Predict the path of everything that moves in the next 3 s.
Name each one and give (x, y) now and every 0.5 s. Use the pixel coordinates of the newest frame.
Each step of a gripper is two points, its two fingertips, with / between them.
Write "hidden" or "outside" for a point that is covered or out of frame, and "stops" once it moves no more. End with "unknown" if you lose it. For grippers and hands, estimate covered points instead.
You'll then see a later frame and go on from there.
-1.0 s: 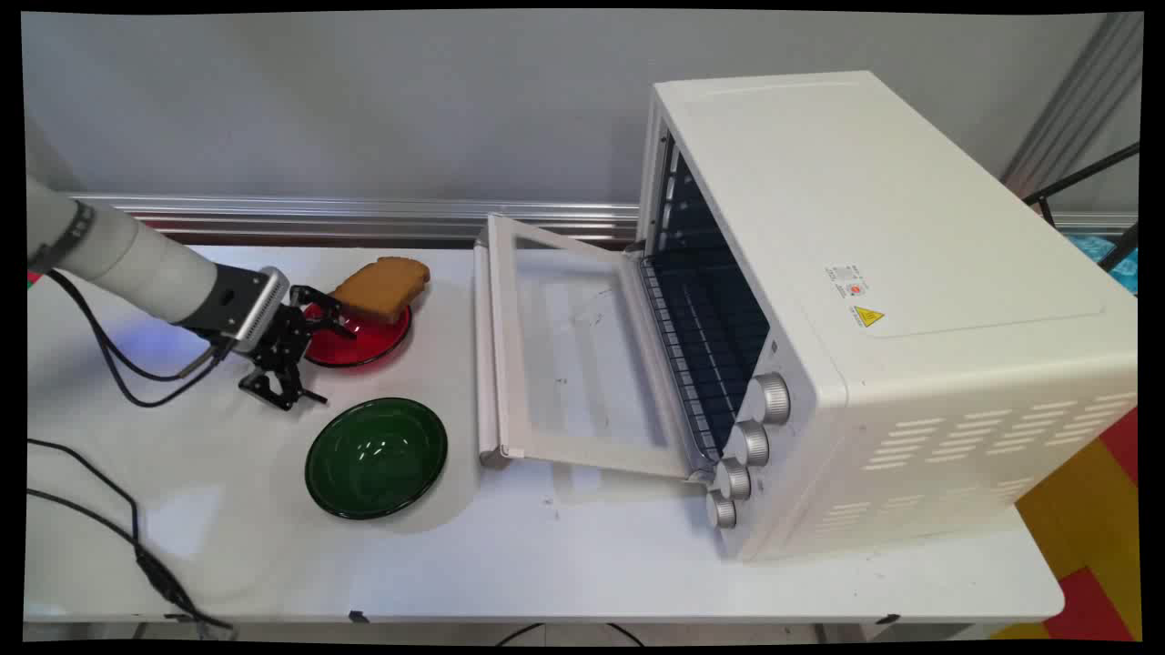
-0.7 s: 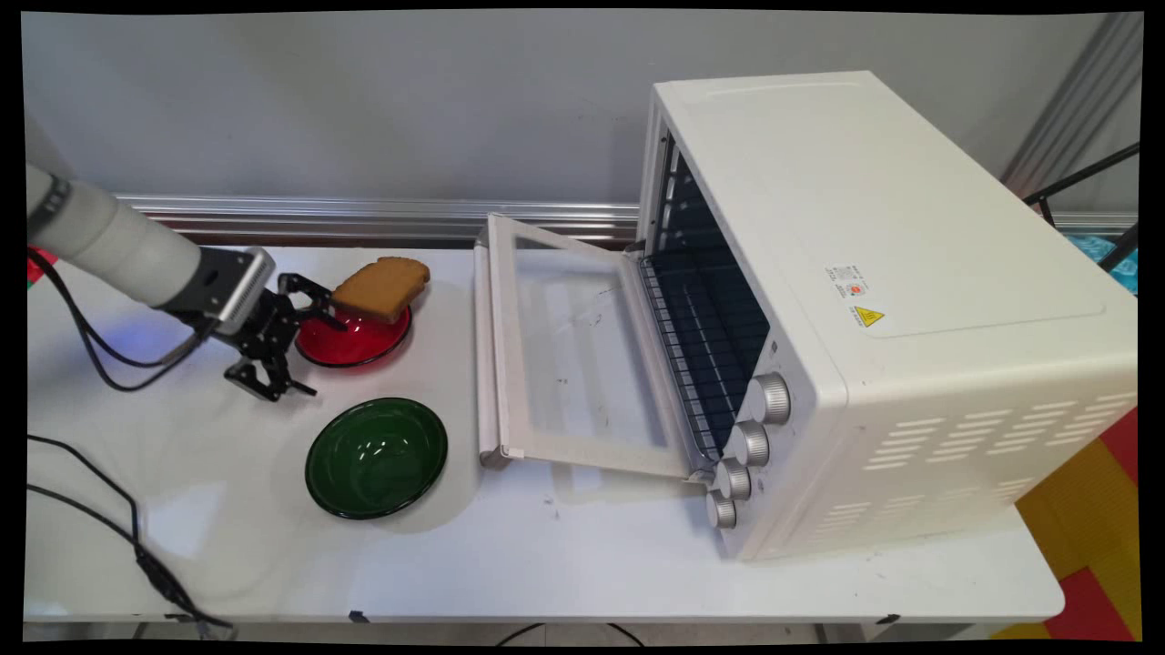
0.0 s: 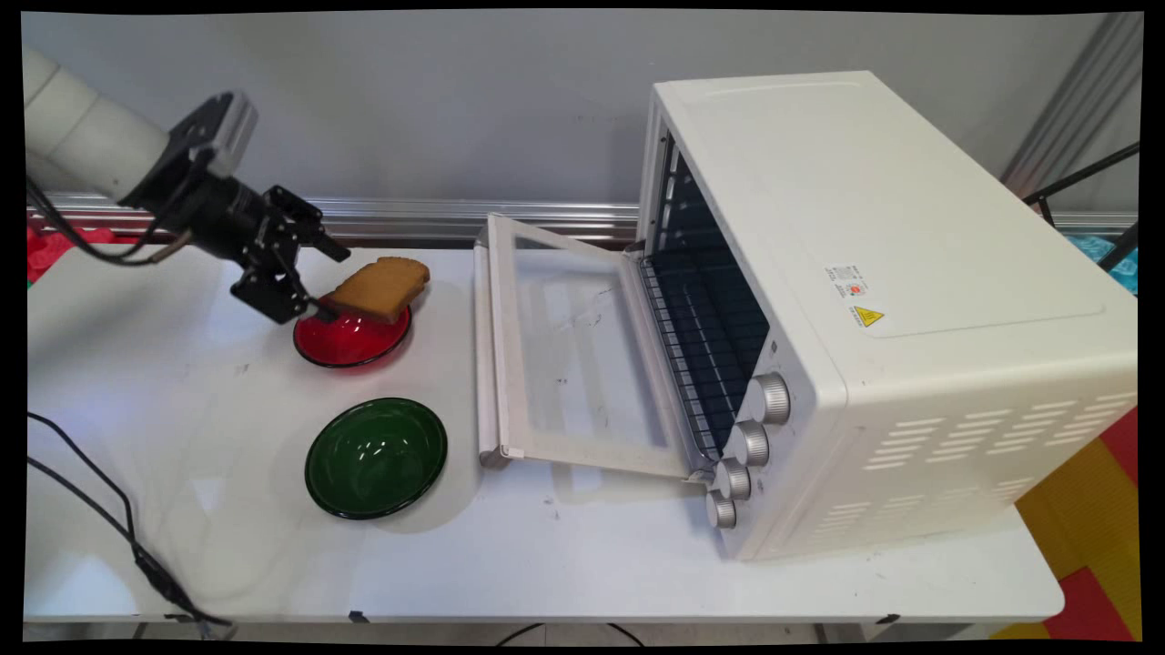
black robot gripper: (348, 255)/(335, 317) (359, 269)/(354, 313) (373, 297)/(370, 306) (412, 325)/(409, 334) (452, 353)/(448, 362) (486, 353)/(482, 362) (510, 326)/(508, 335)

